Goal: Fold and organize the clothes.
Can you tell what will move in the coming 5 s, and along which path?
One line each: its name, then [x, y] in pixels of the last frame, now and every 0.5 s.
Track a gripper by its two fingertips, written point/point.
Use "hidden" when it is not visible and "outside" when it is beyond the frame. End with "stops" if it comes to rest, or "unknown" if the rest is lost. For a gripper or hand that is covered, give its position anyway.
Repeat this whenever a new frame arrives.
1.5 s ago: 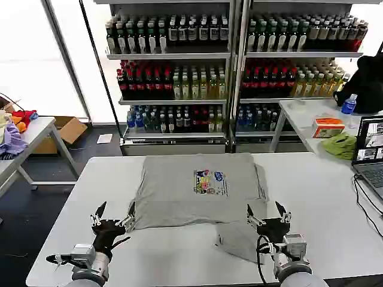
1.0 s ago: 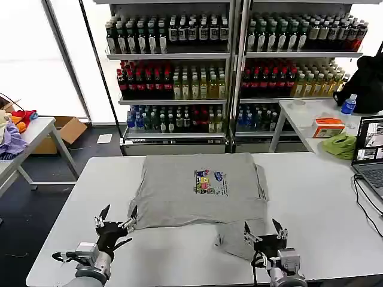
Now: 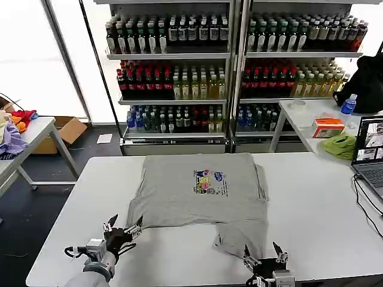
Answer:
gray printed T-shirt: [203, 196] [203, 196] [203, 196] [203, 195] [203, 194] [203, 192] [201, 184] [200, 178] stops
robot's left gripper: [120, 213]/[141, 215] [122, 216]/[142, 216] [132, 220]/[132, 220] [137, 225]/[137, 225] [137, 223]/[137, 223] [136, 206]/[136, 206] [136, 192]/[136, 192] [141, 178]/[141, 178] [137, 176]/[155, 176] [131, 176]/[149, 173] [129, 175]/[147, 173]
robot's right gripper: [248, 244]/[271, 241] [245, 248]/[268, 245] [254, 251]/[254, 251] [255, 250]/[255, 250] [253, 242]/[253, 242] [257, 217]/[257, 217] [257, 194]/[257, 194] [255, 167]/[255, 167] [241, 167]/[259, 165] [235, 156]/[253, 158] [247, 160]/[266, 163]

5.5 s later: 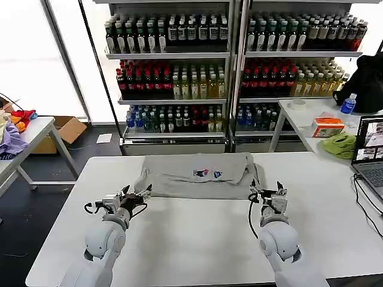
gray printed T-shirt: [199, 176] [199, 176] [199, 176] [199, 177] [199, 179] [199, 188] [201, 207] [203, 221] [203, 224] stops
robot's left gripper: [132, 184]/[150, 183] [133, 184]/[151, 184] [130, 182]/[147, 183] [140, 189]/[140, 189] [139, 194]/[139, 194] [136, 200]/[136, 200] [131, 223]/[131, 223] [130, 247]/[130, 247] [119, 247]/[143, 250] [103, 209]/[129, 211] [113, 179]/[135, 183]
robot's right gripper: [257, 180]/[277, 181] [260, 188]/[280, 188] [256, 188]/[275, 188] [261, 194]/[261, 194] [261, 201]/[261, 201] [262, 207]/[262, 207] [270, 233]/[270, 233] [277, 246]/[277, 246] [270, 243]/[295, 244] [290, 202]/[317, 204] [271, 170]/[292, 169]

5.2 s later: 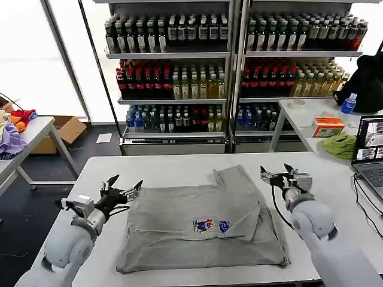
gray printed T-shirt: [203, 225] [203, 225] [203, 225] [203, 225] [203, 225] [203, 225] [203, 225] [203, 225] [203, 229] [203, 237] [203, 240]
robot's left gripper: [121, 176]/[141, 180] [130, 177]/[148, 180] [128, 183]/[145, 185] [132, 184]/[149, 186] [142, 188]/[142, 188] [141, 194]/[141, 194] [142, 192]/[142, 192] [137, 185]/[137, 185] [136, 193]/[136, 193] [139, 212]/[139, 212] [139, 220]/[139, 220]
robot's right gripper: [261, 164]/[281, 162] [243, 161]/[260, 158] [229, 164]/[246, 161] [231, 167]/[248, 164] [237, 172]/[239, 171] [242, 178]/[242, 178] [244, 179]/[244, 179] [246, 167]/[246, 167] [251, 177]/[251, 177] [266, 202]/[266, 202] [273, 220]/[273, 220]

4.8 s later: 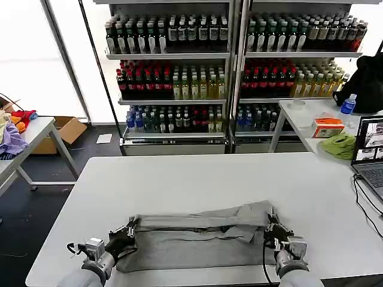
gray printed T-shirt: [203, 240] [203, 241] [203, 241] [203, 241] [203, 241] [203, 241] [203, 241] [200, 240] [124, 233] [117, 232] [125, 233]
robot's left gripper: [138, 218]/[138, 218] [139, 221]/[139, 221] [129, 219]/[148, 223] [126, 217]/[146, 221] [124, 215]/[145, 217] [131, 223]/[147, 223] [140, 230]/[140, 230] [135, 230]/[135, 230] [65, 213]/[65, 213] [46, 199]/[46, 199] [108, 210]/[108, 210]
robot's right gripper: [270, 214]/[270, 214] [274, 224]/[274, 224] [275, 225]/[275, 225] [265, 233]/[288, 232] [271, 219]/[296, 219] [271, 208]/[296, 208] [271, 204]/[297, 204] [274, 198]/[299, 199] [272, 191]/[297, 192] [271, 189]/[295, 190] [275, 192]/[300, 193]

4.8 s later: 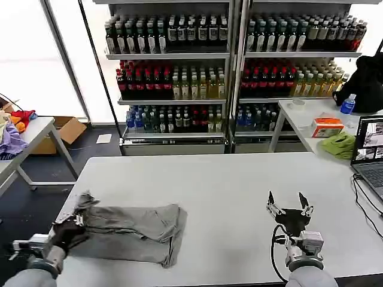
gray printed T-shirt: [121, 233] [130, 233] [138, 234] [142, 234] [142, 234] [142, 234] [142, 234] [142, 234] [143, 234] [143, 234] [122, 228]
robot's left gripper: [80, 204]/[80, 204] [130, 213]/[130, 213] [157, 217]/[157, 217] [167, 215]/[167, 215] [166, 216]/[186, 221] [170, 205]/[190, 206] [115, 202]/[136, 201] [102, 212]/[123, 212] [104, 220]/[122, 220] [118, 225]/[118, 225] [112, 219]/[112, 219]
robot's right gripper: [273, 190]/[298, 191] [275, 195]/[301, 196] [276, 200]/[303, 201] [276, 204]/[302, 205] [274, 204]/[300, 205] [270, 201]/[295, 202] [267, 198]/[292, 197] [268, 197]/[293, 196] [268, 199]/[292, 198] [268, 198]/[293, 197] [269, 196]/[294, 195]

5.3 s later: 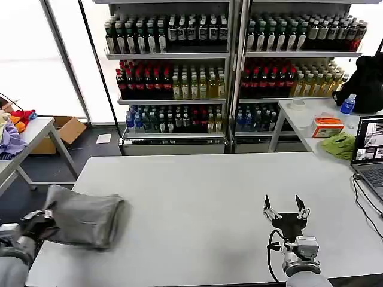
gray printed T-shirt: [83, 218] [70, 212] [112, 215] [136, 214] [156, 213] [165, 216] [166, 216] [166, 216] [166, 216] [166, 216] [180, 214]
robot's left gripper: [64, 204]/[64, 204] [44, 189]/[44, 189] [128, 201]/[128, 201] [162, 200]/[162, 200] [172, 195]/[192, 195] [169, 185]/[188, 184] [121, 184]/[142, 182] [87, 190]/[109, 186] [75, 195]/[99, 190] [74, 199]/[97, 193] [79, 197]/[102, 191]
robot's right gripper: [269, 194]/[294, 194] [273, 193]/[298, 194] [275, 200]/[300, 202] [272, 202]/[297, 203] [267, 205]/[291, 205] [252, 203]/[274, 205] [220, 191]/[239, 192] [195, 200]/[214, 199] [194, 208]/[198, 208] [195, 211]/[195, 211] [206, 206]/[206, 206]

